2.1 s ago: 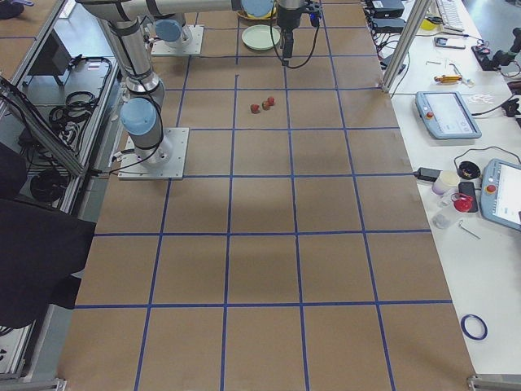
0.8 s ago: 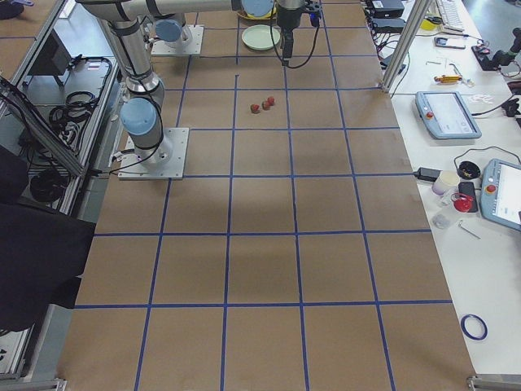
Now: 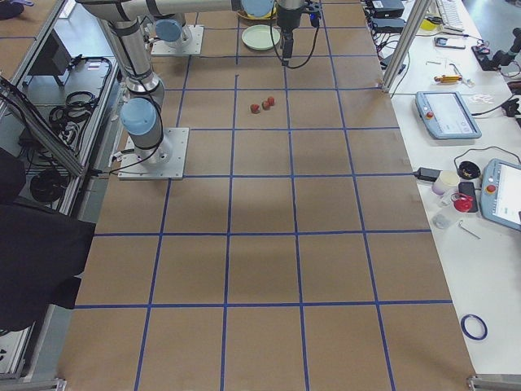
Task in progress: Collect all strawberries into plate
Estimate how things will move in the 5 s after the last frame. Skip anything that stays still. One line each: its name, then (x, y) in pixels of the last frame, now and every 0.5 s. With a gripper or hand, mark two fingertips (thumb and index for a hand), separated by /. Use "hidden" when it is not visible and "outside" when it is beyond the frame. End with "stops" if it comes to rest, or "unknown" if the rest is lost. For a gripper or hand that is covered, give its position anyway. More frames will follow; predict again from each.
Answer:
red strawberry: (271, 101) (271, 101) (271, 101) (271, 101) (271, 101) (271, 101) (271, 101) (271, 101) (271, 101) (274, 89) (272, 80)
robot's right gripper: (283, 49)/(285, 65) (280, 61)/(281, 76) (273, 74)/(276, 89) (275, 83)/(278, 98) (270, 91)/(277, 105) (266, 91)/(276, 104) (265, 91)/(274, 105) (266, 98)/(270, 105) (266, 100)/(270, 106) (271, 89)/(275, 95) (270, 72)/(272, 78)

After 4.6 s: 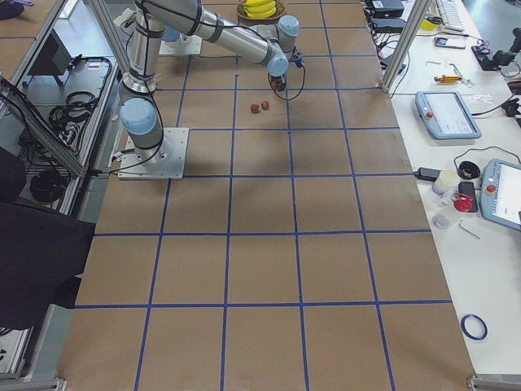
red strawberry: (274, 86) (271, 78) (269, 70) (266, 64) hidden hidden hidden hidden hidden hidden hidden
red strawberry: (265, 105) (265, 105) (265, 105) (265, 105) (265, 105) (265, 105) (265, 105) (265, 105) (265, 105) (269, 88) (267, 75)
robot's right gripper: (272, 83)/(275, 90) (269, 70)/(271, 76) (265, 63)/(268, 71) (268, 61)/(273, 75) (270, 77)/(277, 90) (265, 95)/(273, 108) (260, 99)/(268, 112) (262, 103)/(267, 111) (265, 104)/(267, 108) (267, 88)/(269, 93) (266, 72)/(267, 77)

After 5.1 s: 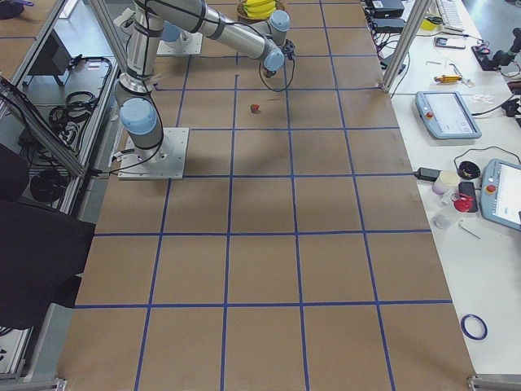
red strawberry: (255, 108) (255, 108) (255, 108) (255, 108) (255, 108) (255, 108) (258, 104) (264, 98) (266, 91) (268, 84) (269, 78)
robot's right gripper: (266, 71)/(267, 76) (265, 66)/(267, 76) (263, 68)/(266, 82) (258, 86)/(264, 100) (253, 95)/(259, 109) (250, 100)/(256, 114) (252, 107)/(254, 113) (259, 101)/(261, 106) (269, 83)/(269, 88) (268, 75)/(268, 81) (267, 68)/(268, 81)

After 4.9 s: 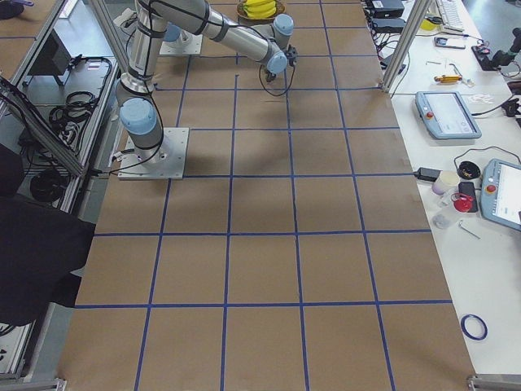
robot's left gripper: outside outside outside outside outside outside outside outside/(267, 8) (259, 20)/(266, 31) (264, 34)/(276, 43) (270, 52)/(284, 58)
robot's right gripper: (267, 70)/(268, 81) (270, 63)/(271, 78) (270, 54)/(272, 70) (275, 42)/(278, 58) (296, 35)/(298, 52) (294, 41)/(296, 57) (289, 44)/(291, 60) stops

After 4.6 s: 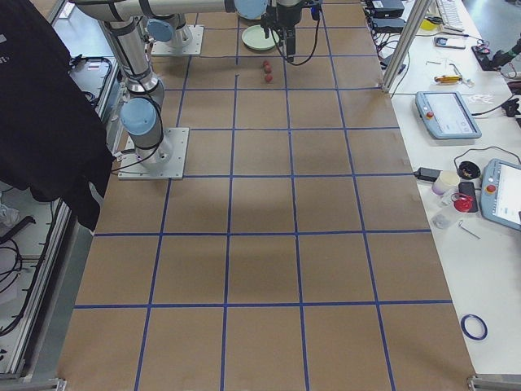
red strawberry: (269, 78) (269, 78) (269, 78) (269, 78) (268, 77) (267, 76) (268, 69) (271, 52) (268, 45) (263, 43) (259, 41)
human hand: outside outside outside (9, 11)/(16, 13) (10, 11)/(17, 14) (11, 12)/(18, 15) (12, 14)/(19, 17) (13, 17)/(21, 20) (14, 19)/(23, 21) stops
robot's left gripper: (266, 38)/(280, 46) (271, 57)/(284, 63) (266, 72)/(279, 79) (263, 75)/(276, 83) (262, 78)/(271, 84) (265, 79)/(270, 82) (265, 74)/(269, 77) (267, 56)/(272, 59) (262, 41)/(265, 45) (255, 36)/(258, 41) (258, 32)/(266, 42)

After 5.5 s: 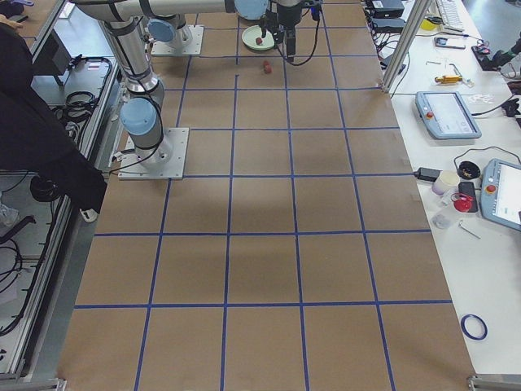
red strawberry: (268, 70) (268, 70) (268, 70) (268, 70) (268, 70) (268, 67) (267, 62) (267, 56) (266, 51) (265, 46) (264, 41)
robot's left gripper: (263, 38)/(274, 48) (261, 53)/(275, 61) (264, 61)/(279, 67) (261, 64)/(276, 70) (261, 66)/(274, 71) (262, 68)/(271, 71) (264, 67)/(270, 70) (264, 60)/(269, 63) (264, 45)/(269, 49) (262, 34)/(266, 38) (259, 30)/(263, 34)

